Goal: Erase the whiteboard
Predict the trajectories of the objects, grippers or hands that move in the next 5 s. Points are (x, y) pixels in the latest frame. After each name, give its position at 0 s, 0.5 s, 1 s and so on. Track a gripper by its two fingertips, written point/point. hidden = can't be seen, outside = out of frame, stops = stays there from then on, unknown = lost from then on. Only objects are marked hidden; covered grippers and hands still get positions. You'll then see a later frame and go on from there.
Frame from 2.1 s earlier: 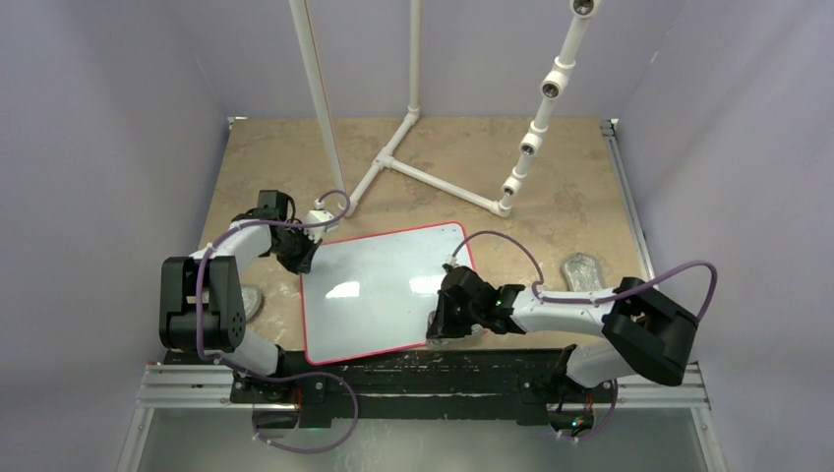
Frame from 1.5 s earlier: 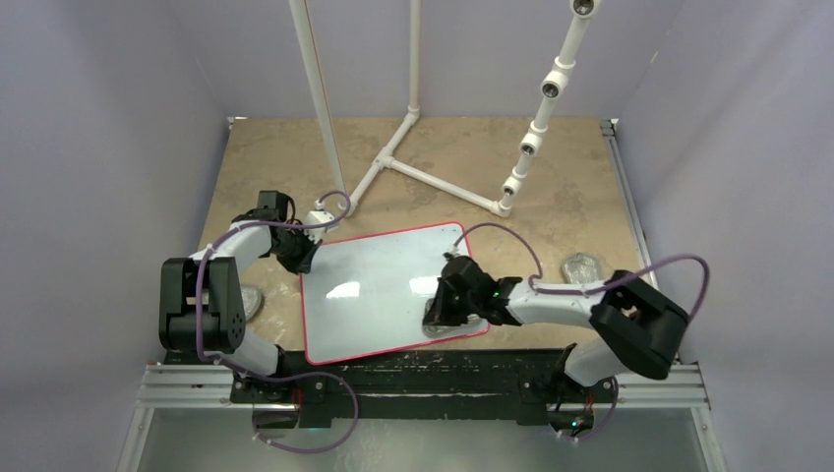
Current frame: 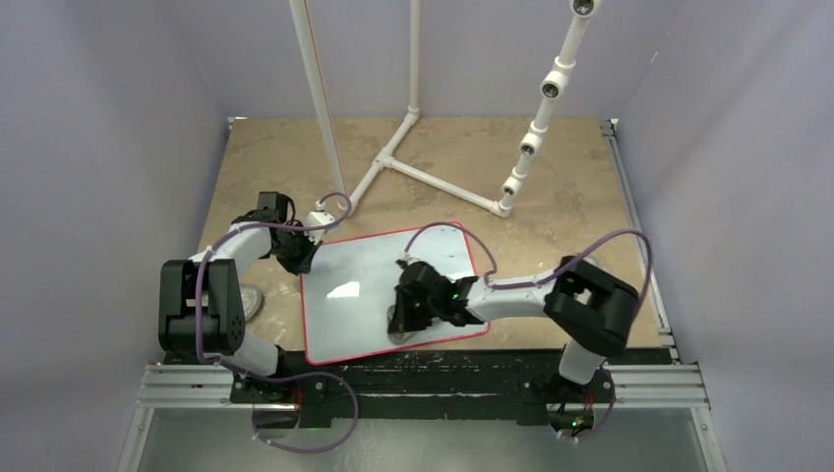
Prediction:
grey sponge eraser: (403, 325) (440, 308) (477, 290) (417, 283) (469, 279) (418, 266) (487, 300) (504, 287) (495, 264) (496, 258) (496, 256)
robot's left gripper: (308, 270)/(308, 271) (308, 270)/(308, 271) (307, 271)/(308, 271) (307, 271)/(308, 271) (307, 271)/(307, 272) (306, 271)/(307, 272) (305, 273)/(308, 276) (299, 276)/(305, 283) (299, 276)/(308, 287) (311, 237)/(322, 251) (316, 232)/(327, 245)
robot's right gripper: (394, 327)/(394, 327) (427, 284)/(427, 284) (467, 273)/(467, 273) (397, 277)/(397, 277) (451, 264)/(451, 264) (393, 262)/(393, 262) (476, 286)/(476, 286) (478, 266)/(478, 266) (465, 244)/(494, 254) (442, 307)/(477, 314) (422, 331)/(455, 340)

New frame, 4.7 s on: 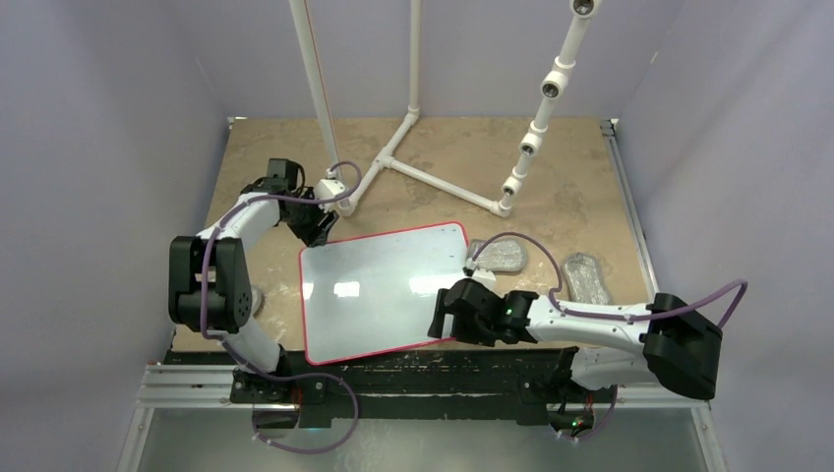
red-framed whiteboard: (392, 292) (391, 291) (390, 277) stops
grey sponge eraser: (496, 256) (496, 256) (496, 249) (495, 243) (495, 243) (495, 243) (495, 242) (495, 240) (495, 234) stops
robot's left gripper: (315, 228)/(326, 241) (313, 232)/(324, 246) (311, 233)/(319, 245) (309, 252)/(314, 262) (309, 267)/(313, 277) (301, 220)/(309, 228) (300, 225)/(308, 235) (307, 249)/(310, 262) (317, 267)/(318, 280) (302, 238)/(307, 248) (307, 244)/(311, 257)
robot's right gripper: (431, 331)/(465, 337) (416, 327)/(448, 338) (421, 296)/(451, 311) (422, 283)/(453, 298) (424, 280)/(455, 296) (429, 277)/(458, 294) (430, 277)/(459, 294) (432, 277)/(461, 295) (426, 265)/(457, 281) (436, 258)/(468, 274) (434, 256)/(466, 270)

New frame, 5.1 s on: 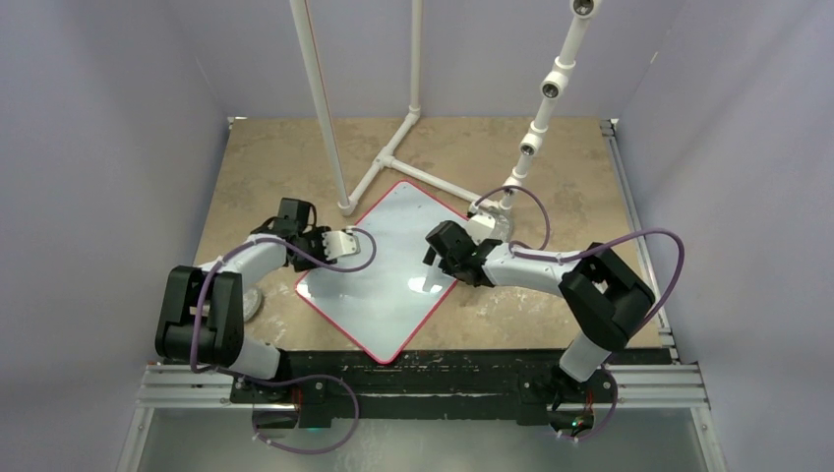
red-framed whiteboard: (391, 271) (394, 272) (396, 278) (395, 278) (398, 278) (402, 279) (403, 279) (406, 280) (422, 283) stops
robot's left gripper: (312, 252)/(314, 265) (320, 274)/(320, 286) (323, 291)/(323, 303) (325, 275)/(327, 287) (332, 270)/(334, 281) (336, 282)/(337, 292) (332, 258)/(338, 268) (344, 272)/(348, 283) (355, 298)/(355, 308) (356, 244)/(360, 255) (345, 220)/(349, 228)
robot's right gripper: (435, 256)/(467, 270) (432, 250)/(464, 263) (439, 269)/(473, 279) (424, 276)/(458, 285) (409, 277)/(440, 288) (429, 265)/(463, 276) (455, 237)/(489, 245) (458, 245)/(488, 249) (454, 247)/(489, 249) (443, 217)/(477, 219) (451, 201)/(484, 205)

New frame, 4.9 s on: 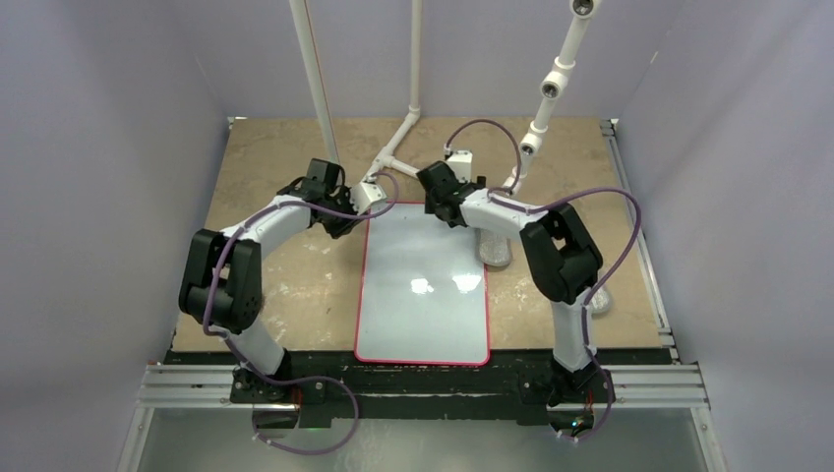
grey sponge eraser: (494, 243) (494, 245) (494, 250) (494, 253) (495, 254) (479, 254) (437, 249) (387, 273) (369, 269) (363, 256) (361, 241)
white pipe frame: (437, 130) (447, 126) (461, 120) (459, 120) (456, 123) (455, 124) (452, 125) (445, 128) (432, 132) stops
robot's left gripper: (346, 222)/(351, 231) (351, 201)/(355, 209) (350, 214)/(354, 221) (343, 216)/(349, 229) (339, 237)/(345, 250) (345, 240)/(351, 252) (362, 236)/(373, 251) (371, 238)/(387, 255) (375, 252)/(381, 258) (375, 250)/(376, 251) (360, 234)/(361, 236)
robot's right gripper: (443, 203)/(476, 206) (465, 192)/(498, 196) (444, 194)/(477, 196) (442, 191)/(478, 195) (467, 253)/(496, 256) (471, 258)/(471, 258) (432, 262)/(432, 262) (386, 272)/(386, 272) (373, 265)/(373, 265) (379, 270)/(402, 268) (376, 238)/(397, 244)

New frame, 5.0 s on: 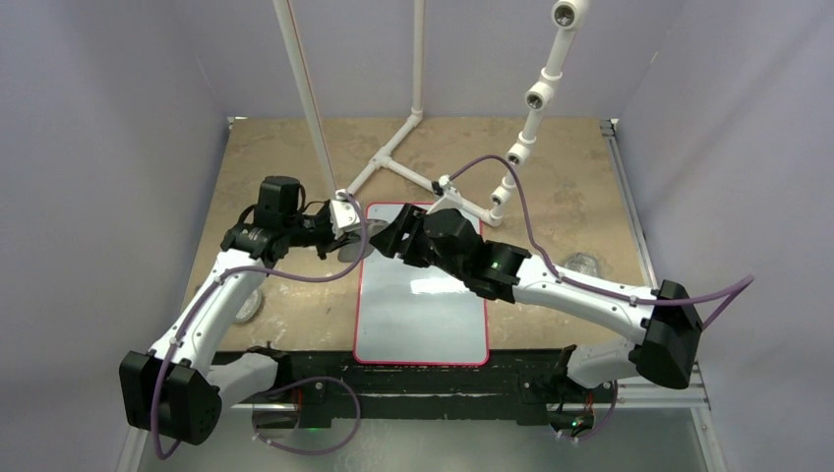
grey sponge eraser: (361, 240) (357, 245) (358, 247) (377, 248) (412, 248) (446, 248) (449, 244) (451, 253) (465, 264) (475, 267) (485, 271)
robot's left gripper: (360, 235)/(360, 237) (355, 246)/(355, 248) (353, 246)/(354, 248) (353, 236)/(361, 259) (349, 254)/(359, 270) stops
robot's right gripper: (374, 238)/(394, 244) (360, 234)/(379, 244) (365, 237)/(368, 239) (421, 245)/(421, 245) (464, 264)/(464, 264) (462, 254)/(462, 254) (447, 252)/(447, 252) (425, 251)/(425, 251) (469, 277)/(469, 277) (469, 255)/(469, 255) (463, 274)/(463, 274)

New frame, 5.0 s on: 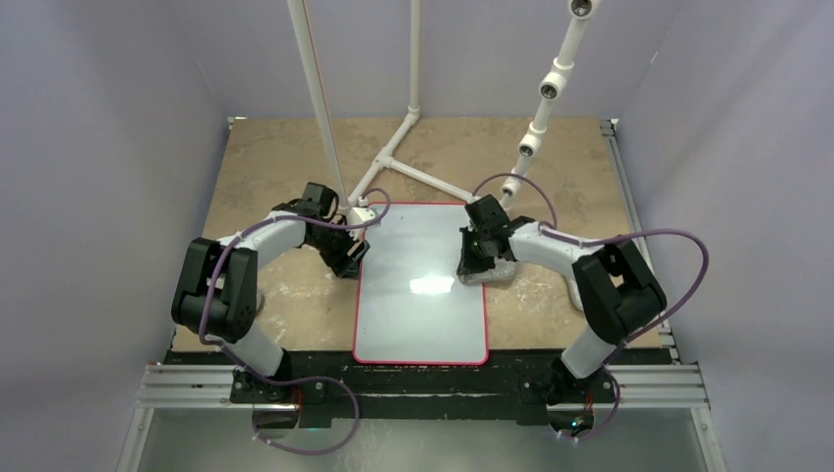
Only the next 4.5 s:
grey sponge eraser: (486, 271) (478, 263) (446, 273) (384, 266) (388, 276) (391, 271) (389, 279) (392, 251) (416, 230) (412, 228)
robot's left gripper: (349, 260)/(359, 275) (355, 256)/(366, 270) (358, 257)/(361, 261) (359, 257)/(360, 259) (359, 257)/(360, 259) (359, 257)/(360, 258) (359, 257)/(360, 258) (354, 256)/(355, 257) (353, 264)/(354, 267) (356, 271)/(360, 277)
robot's right gripper: (460, 271)/(460, 271) (455, 262)/(455, 262) (434, 282)/(434, 282) (364, 269)/(364, 269) (378, 280)/(378, 280) (363, 264)/(363, 264) (377, 292)/(377, 292) (365, 249)/(365, 249) (392, 222)/(392, 222) (392, 222)/(392, 222)

